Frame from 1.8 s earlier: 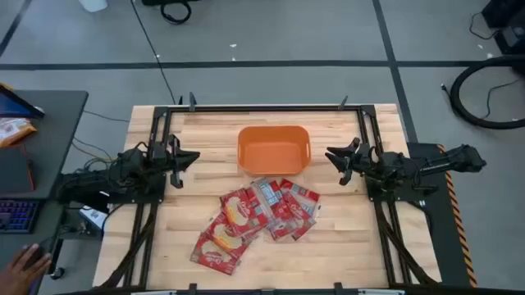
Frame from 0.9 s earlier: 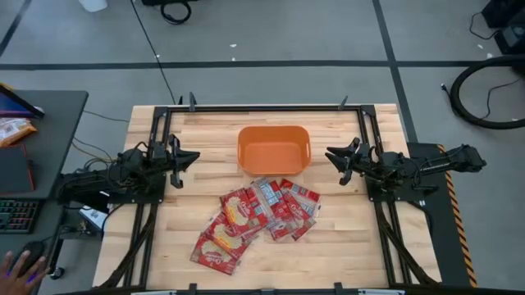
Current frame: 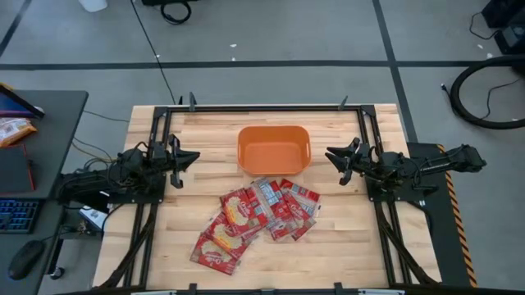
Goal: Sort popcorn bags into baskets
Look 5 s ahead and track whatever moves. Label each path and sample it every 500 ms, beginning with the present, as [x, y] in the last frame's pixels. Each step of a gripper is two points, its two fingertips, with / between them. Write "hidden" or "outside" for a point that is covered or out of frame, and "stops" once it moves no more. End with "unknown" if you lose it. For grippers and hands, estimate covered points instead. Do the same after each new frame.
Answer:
red popcorn bag: [271, 199] [271, 199] [271, 199] [271, 199] [271, 199] [271, 199] [271, 198] [271, 197] [276, 196] [281, 188] [276, 170]
robot's right gripper: [325, 153]/[327, 148] [325, 153]/[327, 148] [326, 151]/[328, 146] [329, 151]/[329, 145] [294, 181]/[294, 174] [282, 208]/[281, 200] [272, 228]/[268, 217] [274, 216]/[273, 214] [272, 210]/[272, 210] [270, 183]/[269, 182] [262, 148]/[262, 147]

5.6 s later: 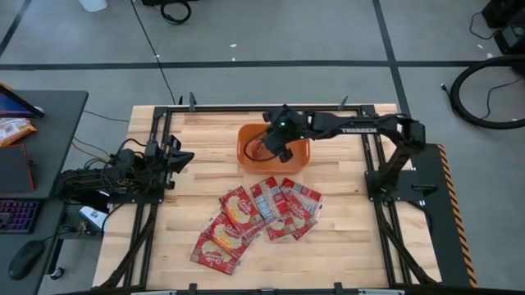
orange plastic basket: [273, 148] [276, 140] [277, 134] [277, 132] [277, 132] [277, 132] [277, 131] [277, 130] [278, 131] [284, 136] [288, 139]
red popcorn bag: [269, 147] [278, 144] [281, 141] [281, 139] [284, 139] [285, 138] [283, 138] [280, 138] [279, 139] [285, 144] [288, 146]
robot's right gripper: [261, 141]/[261, 140] [274, 142]/[273, 140] [298, 136]/[296, 133] [294, 144]/[293, 141] [288, 151]/[287, 148] [303, 127]/[303, 123] [299, 145]/[299, 143] [297, 137]/[297, 136] [291, 138]/[291, 137] [300, 149]/[300, 148] [298, 161]/[298, 160]

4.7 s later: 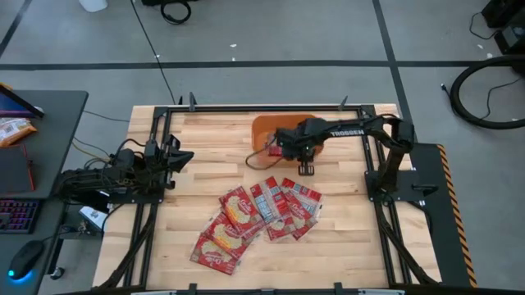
orange plastic basket: [287, 138] [288, 140] [288, 141] [289, 141] [289, 141] [289, 141] [289, 141] [294, 140] [299, 140] stops
red popcorn bag: [288, 146] [288, 147] [289, 147] [289, 147] [289, 147] [289, 147] [289, 147] [293, 147] [297, 146] stops
red popcorn bag: [269, 200] [269, 200] [269, 200] [267, 198] [269, 197] [284, 188] [301, 157] [306, 145] [305, 143] [303, 143] [300, 143]
robot's right gripper: [303, 160]/[303, 160] [285, 183]/[284, 182] [276, 227]/[272, 219] [279, 217]/[275, 210] [279, 211]/[279, 210] [286, 176]/[286, 176] [303, 139]/[303, 139] [308, 132]/[308, 132] [303, 137]/[302, 137] [290, 149]/[289, 147] [295, 142]/[294, 137]

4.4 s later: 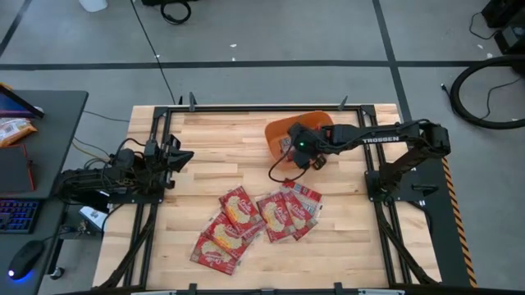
orange plastic basket: [301, 139] [301, 139] [301, 139] [302, 141] [305, 144] [307, 147] stops
red popcorn bag: [299, 146] [299, 146] [299, 146] [300, 148] [302, 152] [305, 156] stops
red popcorn bag: [241, 210] [241, 210] [241, 210] [241, 210] [241, 210] [241, 210] [242, 209] [243, 208] [244, 206] [251, 190] [249, 188]
robot's right gripper: [295, 148]/[294, 147] [288, 138]/[287, 133] [316, 149]/[317, 145] [317, 167]/[319, 163] [297, 173]/[297, 170] [268, 215]/[267, 207] [248, 231]/[243, 220] [251, 224]/[249, 221] [252, 215]/[252, 215] [264, 186]/[264, 186] [262, 208]/[260, 202]

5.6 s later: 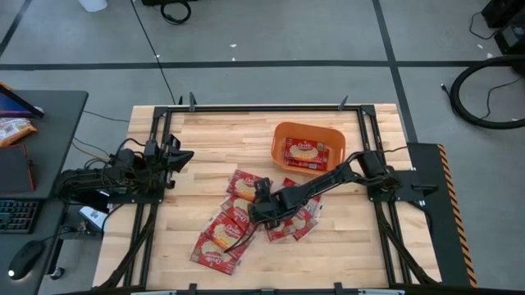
orange plastic basket: [308, 148] [308, 148] [308, 148] [308, 148] [308, 148] [308, 148] [308, 148] [308, 148] [304, 148] [295, 146] [293, 145]
red popcorn bag: [249, 188] [249, 188] [256, 183] [277, 174] [279, 149] [297, 148] [307, 149] [304, 149] [301, 148] [296, 148] [294, 146]
robot's right gripper: [259, 206]/[257, 197] [259, 200]/[259, 199] [266, 188]/[266, 188] [285, 175]/[285, 175] [295, 150]/[295, 150] [316, 142]/[317, 142] [314, 153]/[314, 152] [307, 154]/[307, 150] [283, 147]/[284, 144] [257, 145]/[257, 141] [288, 165]/[288, 161]

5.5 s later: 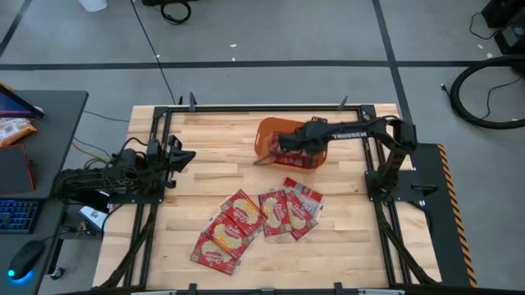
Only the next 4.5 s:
red popcorn bag: [275, 212] [275, 212] [275, 212] [275, 212] [275, 212] [275, 212] [275, 212] [273, 210] [283, 181] [297, 144]
robot's right gripper: [315, 143]/[316, 139] [317, 128]/[318, 124] [300, 159]/[300, 156] [285, 203]/[285, 199] [290, 239]/[285, 229] [287, 242]/[281, 231] [285, 235]/[280, 226] [283, 225]/[282, 225] [284, 196]/[284, 195] [298, 138]/[298, 137]

